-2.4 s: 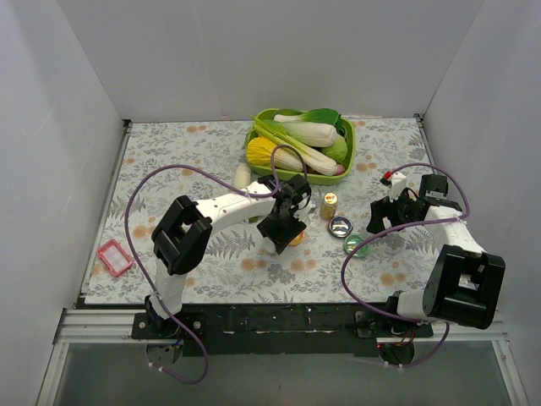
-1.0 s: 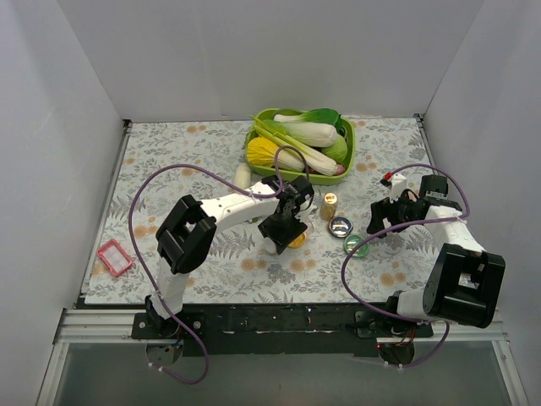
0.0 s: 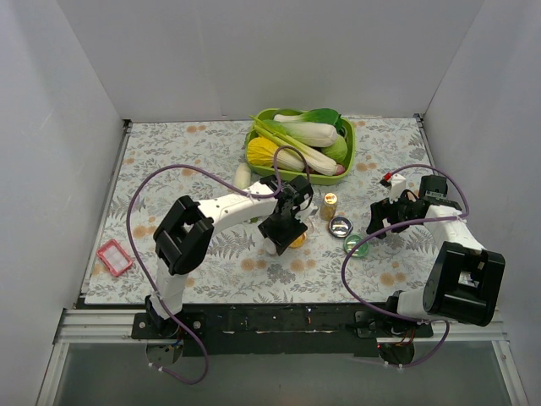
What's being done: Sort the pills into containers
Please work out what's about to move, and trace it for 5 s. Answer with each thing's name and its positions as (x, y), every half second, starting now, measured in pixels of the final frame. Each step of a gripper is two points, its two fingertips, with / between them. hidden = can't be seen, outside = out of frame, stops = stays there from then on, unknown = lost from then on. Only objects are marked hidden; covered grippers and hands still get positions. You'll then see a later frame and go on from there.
white pill bottle: (274, 240) (272, 240) (271, 239) (272, 239) (273, 239) hidden hidden (270, 217) (272, 211) (279, 216) (287, 220)
robot's left gripper: (269, 244)/(279, 254) (267, 243)/(277, 254) (266, 242)/(275, 253) (266, 241)/(275, 252) (267, 243)/(277, 254) (267, 243)/(277, 254) (266, 240)/(276, 251) (271, 221)/(280, 235) (277, 199)/(283, 222) (287, 209)/(290, 231) (301, 217)/(303, 236)
robot's right gripper: (368, 231)/(387, 220) (368, 231)/(387, 220) (368, 231)/(387, 221) (367, 231)/(387, 221) (368, 231)/(387, 221) (368, 231)/(388, 221) (370, 227)/(390, 216) (377, 209)/(399, 195) (368, 191)/(386, 167) (326, 210)/(320, 172) (309, 225)/(294, 190)

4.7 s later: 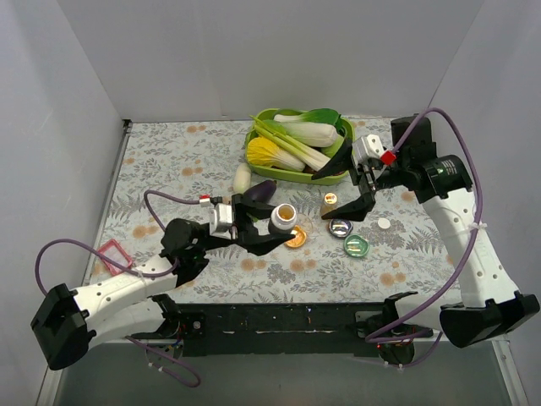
white pill bottle: (281, 220) (290, 221) (291, 218) (287, 219) (282, 217) (279, 224) (275, 234) (275, 240) stops
robot's left gripper: (291, 212)/(294, 233) (301, 218)/(304, 236) (299, 215)/(302, 233) (292, 215)/(296, 233) (289, 212)/(293, 230) (273, 207)/(278, 223) (275, 229)/(280, 243) (273, 242)/(277, 255) (272, 245)/(277, 257) (271, 244)/(276, 255) (269, 241)/(275, 252)
robot's right gripper: (321, 215)/(312, 178) (303, 230)/(288, 197) (292, 229)/(283, 209) (289, 229)/(280, 209) (296, 227)/(284, 194) (333, 190)/(341, 161) (368, 190)/(387, 174) (372, 196)/(393, 181) stops

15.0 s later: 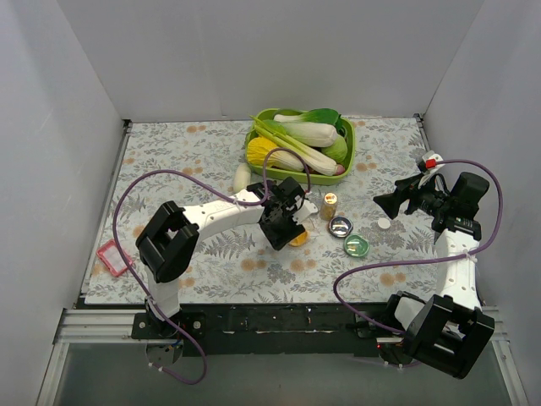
white pill bottle: hidden hidden hidden (276, 238) (275, 236) (274, 235) (267, 241) (255, 255) stops
robot's left gripper: (272, 237)/(279, 249) (274, 235)/(282, 247) (273, 239)/(281, 251) (270, 241)/(278, 252) (272, 236)/(280, 248) (279, 220)/(285, 236) (276, 233)/(277, 253) (266, 248)/(266, 268) (265, 252)/(266, 271) stops
robot's right gripper: (375, 196)/(395, 182) (375, 196)/(396, 182) (375, 196)/(396, 182) (375, 198)/(395, 184) (374, 200)/(394, 186) (373, 206)/(389, 186) (382, 222)/(394, 200) (381, 235)/(384, 210) (385, 232)/(387, 206) (381, 234)/(380, 214) (383, 234)/(383, 221)

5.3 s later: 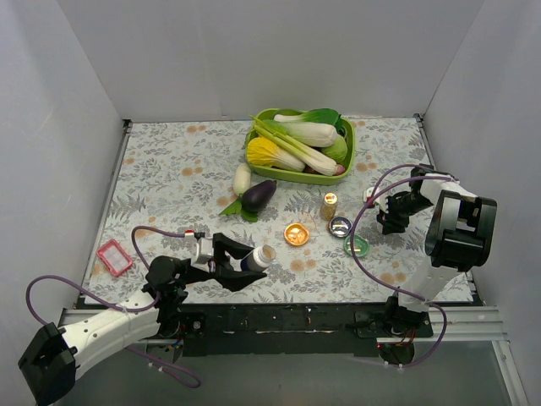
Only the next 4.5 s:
white pill bottle: (258, 259) (265, 260) (271, 259) (278, 256) (282, 255) (282, 254) (282, 253) (283, 251) (282, 250) (279, 250)
white bottle cap: hidden (352, 227) (336, 231) (313, 238) (295, 244) (295, 244) (295, 244) (295, 242) (292, 241) (288, 240)
robot's left gripper: (265, 254)/(266, 272) (270, 257)/(271, 274) (277, 258)/(278, 274) (286, 256)/(286, 272) (288, 253)/(289, 269) (288, 253)/(289, 269) (287, 251)/(288, 267) (287, 250)/(289, 265) (288, 249)/(291, 263) (280, 243)/(286, 256)
robot's right gripper: (383, 233)/(383, 222) (369, 230)/(370, 218) (320, 243)/(316, 230) (302, 247)/(296, 234) (298, 251)/(291, 238) (298, 252)/(291, 239) (298, 252)/(291, 238) (297, 251)/(291, 238) (295, 248)/(291, 235) (285, 241)/(287, 233)

